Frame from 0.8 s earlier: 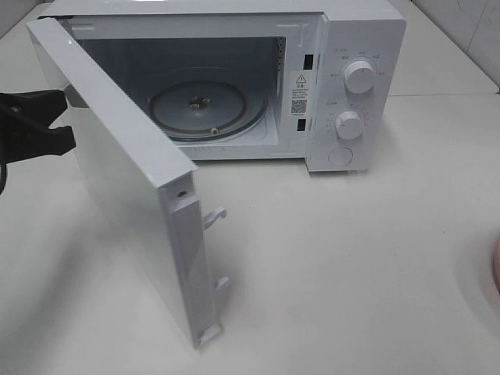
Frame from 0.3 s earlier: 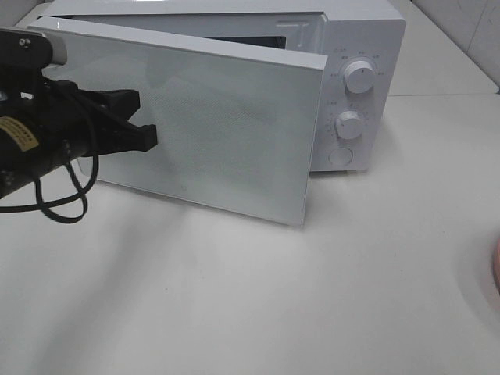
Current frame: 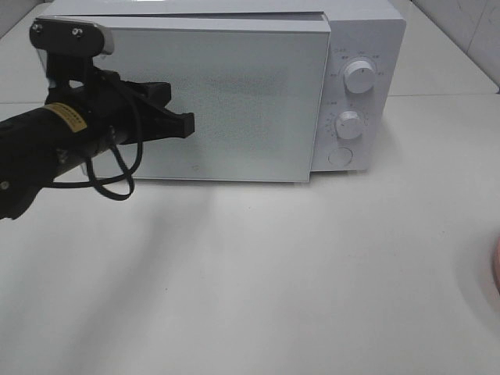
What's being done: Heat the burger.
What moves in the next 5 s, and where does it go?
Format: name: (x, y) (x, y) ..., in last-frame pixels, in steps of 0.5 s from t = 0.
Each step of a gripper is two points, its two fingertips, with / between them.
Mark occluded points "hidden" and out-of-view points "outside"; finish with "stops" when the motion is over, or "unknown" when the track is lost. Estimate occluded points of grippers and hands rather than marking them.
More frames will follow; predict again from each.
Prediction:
black robot gripper: (170, 93)/(193, 124) (232, 79)/(256, 107) (273, 80)/(298, 110) (248, 123)/(295, 154) (223, 166)/(291, 198) (170, 193)/(252, 218) (74, 194)/(160, 204) (16, 195)/(105, 195) outside outside outside

